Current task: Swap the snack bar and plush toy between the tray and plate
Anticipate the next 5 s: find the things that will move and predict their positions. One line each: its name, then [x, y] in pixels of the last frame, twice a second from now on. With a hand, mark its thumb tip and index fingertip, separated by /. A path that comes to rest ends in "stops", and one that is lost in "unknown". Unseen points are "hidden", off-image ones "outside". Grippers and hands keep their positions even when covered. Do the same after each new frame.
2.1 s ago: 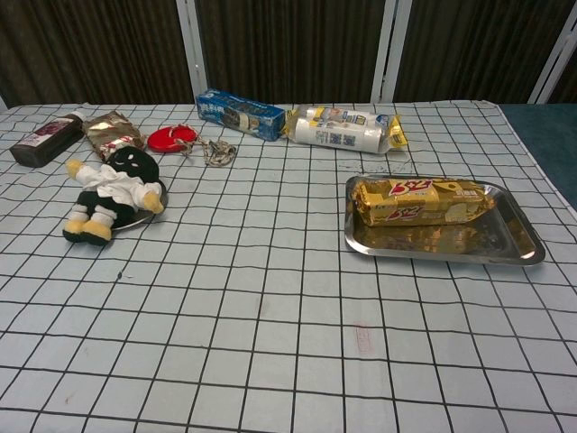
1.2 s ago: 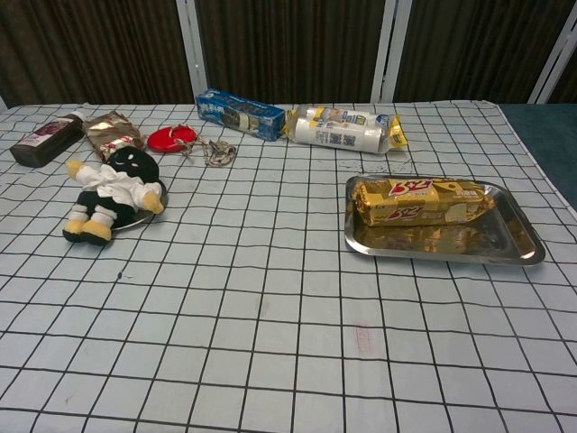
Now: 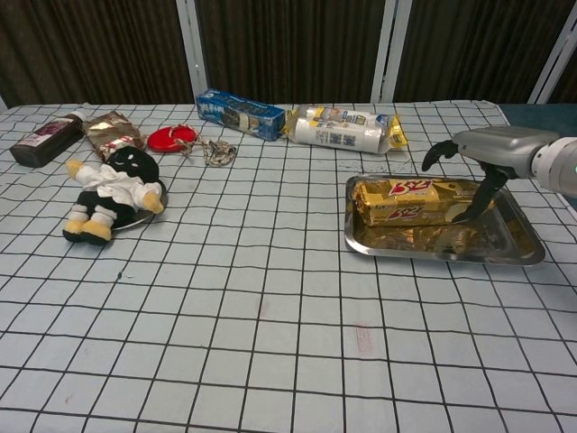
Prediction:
gold-wrapped snack bar: [423, 201] [421, 198] [404, 188] [325, 184] [277, 192] [264, 204] stops
left robot hand: outside outside outside outside outside outside outside outside outside [84, 208]/[111, 153] [106, 212]/[129, 159]
right robot hand: [453, 220]/[424, 170] [436, 215]/[426, 176] [416, 207]/[414, 167] [339, 205]/[340, 164] [291, 215]/[283, 160] [291, 223]/[262, 139] [313, 207]/[279, 113] outside outside outside outside

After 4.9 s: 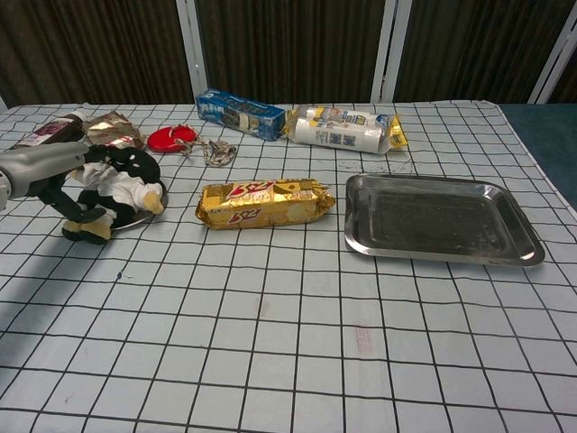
black and white plush toy: [114, 193] [108, 189] [107, 173] [105, 152] [121, 170] [176, 224] [222, 242] [237, 255] [245, 282] [238, 291] [238, 291]
left robot hand: [105, 210]/[131, 159] [108, 219]/[123, 162] [107, 197]/[119, 146] [98, 177]/[111, 118] [107, 199]/[123, 131] [158, 256]/[183, 187] [205, 273]/[229, 207] [213, 285]/[241, 213] [191, 269]/[225, 190] [179, 216]/[213, 145] [222, 218]/[255, 153]

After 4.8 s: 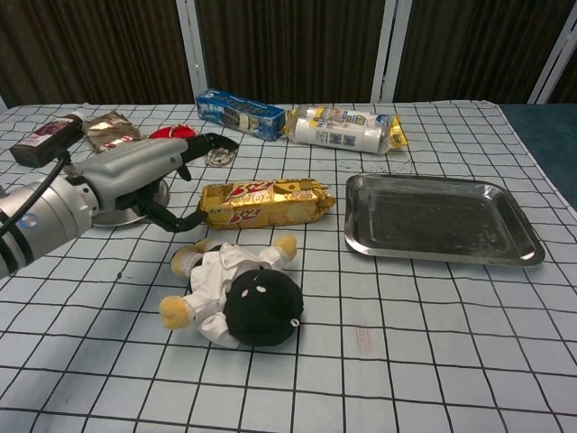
gold-wrapped snack bar: [264, 204] [264, 204] [264, 204] [262, 209] [262, 203] [211, 165] [164, 166] [145, 178] [140, 185] stops
left robot hand: [206, 213]/[238, 147] [248, 225]/[280, 162] [277, 231]/[307, 174] [279, 226]/[301, 183] [280, 207]/[296, 172] [231, 165]/[246, 132] [183, 165]/[198, 134] [165, 177]/[180, 147] [157, 181]/[176, 135] [121, 169]/[144, 106] outside

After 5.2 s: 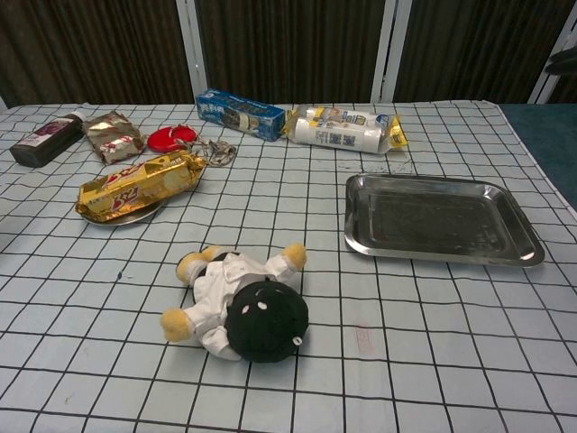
black and white plush toy: [241, 302] [241, 302] [240, 304] [239, 311] [246, 281] [343, 158] [435, 159] [452, 197] [459, 209] stops
right robot hand: [575, 153]/[545, 69] [375, 217]/[325, 114] [287, 302]/[241, 202] [254, 349]/[211, 256] [250, 309]/[223, 231] [347, 190]/[323, 108] [436, 180]/[419, 114] [458, 209]/[434, 144] [490, 198]/[453, 103] outside outside

